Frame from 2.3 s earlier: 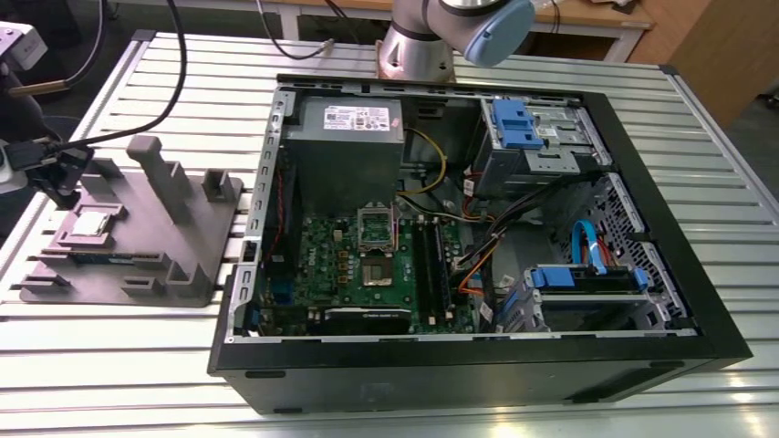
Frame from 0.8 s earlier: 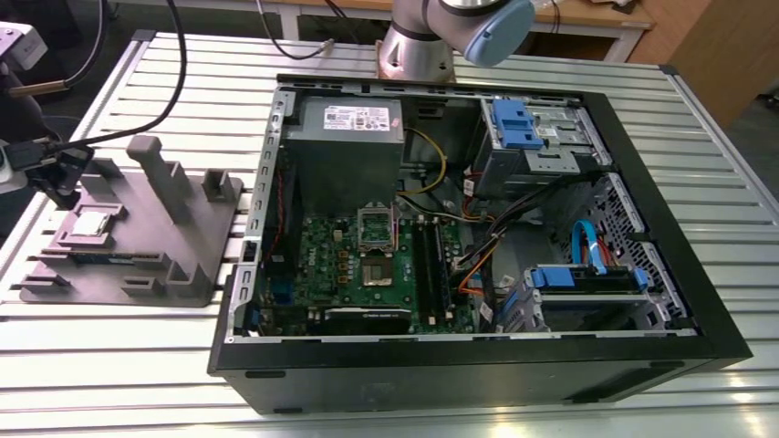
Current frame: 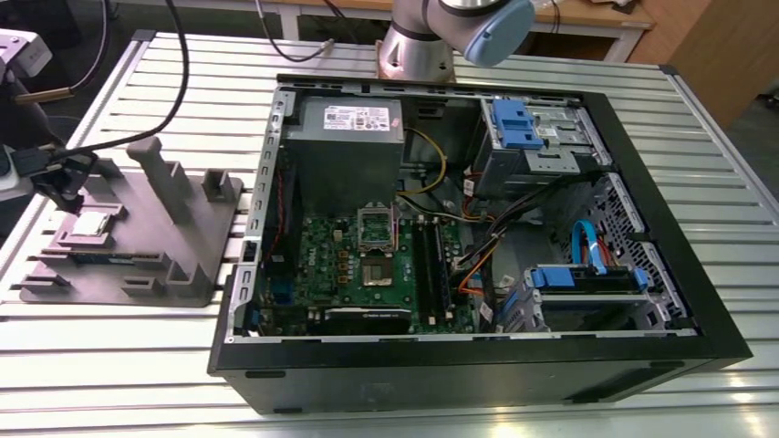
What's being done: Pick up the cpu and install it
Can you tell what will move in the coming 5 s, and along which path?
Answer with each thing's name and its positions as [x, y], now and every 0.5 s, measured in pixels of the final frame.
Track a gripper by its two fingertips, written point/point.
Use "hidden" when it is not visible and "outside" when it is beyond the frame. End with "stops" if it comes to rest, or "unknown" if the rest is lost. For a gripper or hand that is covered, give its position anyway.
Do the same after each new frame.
gripper: [77, 217]/[76, 217] [80, 220]/[80, 220] [83, 223]/[82, 223] [84, 224]/[84, 224] [85, 225]/[85, 225] [86, 226]/[86, 226] [86, 227]/[86, 227] [86, 227]/[86, 227] [89, 227]/[84, 227] [97, 227]/[75, 226] [103, 227]/[67, 225]

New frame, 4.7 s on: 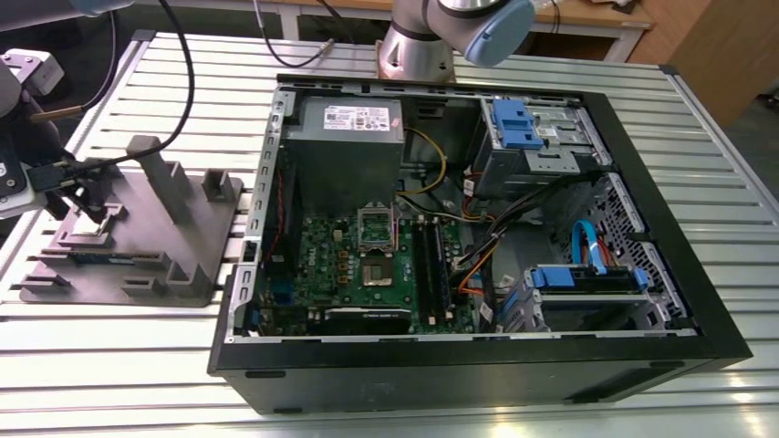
gripper: [99, 227]/[72, 225] [103, 227]/[67, 225] [106, 230]/[71, 228] [109, 233]/[74, 231] [110, 233]/[75, 230] stops

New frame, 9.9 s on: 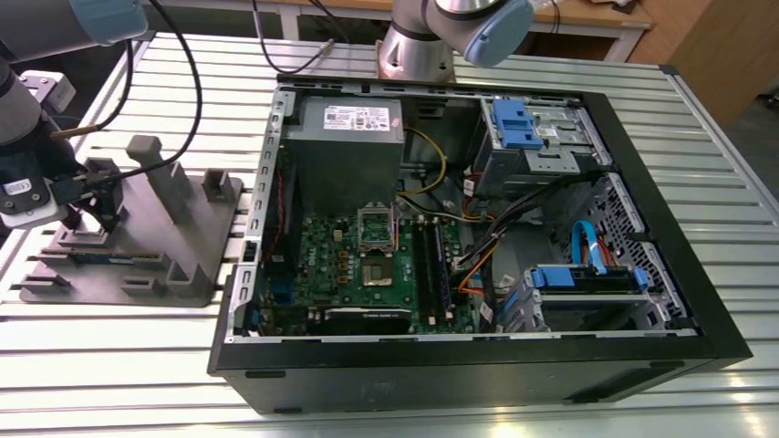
silver square CPU chip: [90, 224] [90, 223] [89, 223] [89, 223] [87, 221] [85, 219] [85, 219] [81, 214] [76, 209] [70, 203] [65, 197]
gripper: [114, 235]/[80, 234] [112, 235]/[82, 234] [112, 235]/[82, 234] [112, 235]/[82, 233] [109, 231]/[79, 230] [108, 231]/[78, 230] [109, 231]/[78, 230] [108, 231]/[78, 230] [107, 229]/[76, 228] [101, 223]/[70, 221] [93, 214]/[61, 212]

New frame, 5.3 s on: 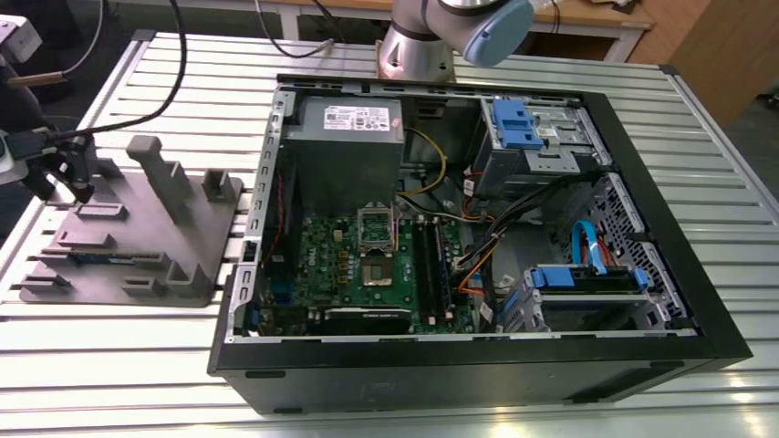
silver square CPU chip: [62, 193] [54, 185] [45, 176] [38, 169] [33, 162] [29, 158] [26, 155] [25, 153] stops
gripper: [88, 208]/[55, 206] [79, 198]/[46, 197] [73, 191]/[38, 189] [67, 184]/[32, 183] [60, 177]/[24, 175] [56, 172]/[19, 170] [54, 170]/[17, 168] stops

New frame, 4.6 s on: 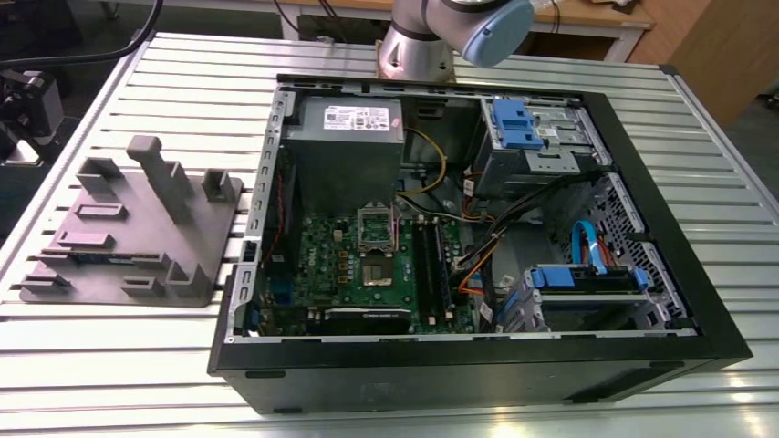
silver square CPU chip: [23, 152] [21, 150] [19, 147] [14, 141] [8, 134] [3, 127] [1, 122] stops
gripper: [52, 167]/[15, 165] [52, 166]/[14, 165] [48, 163]/[11, 161] [43, 157]/[5, 155] [37, 150]/outside [31, 143]/outside [27, 139]/outside stops

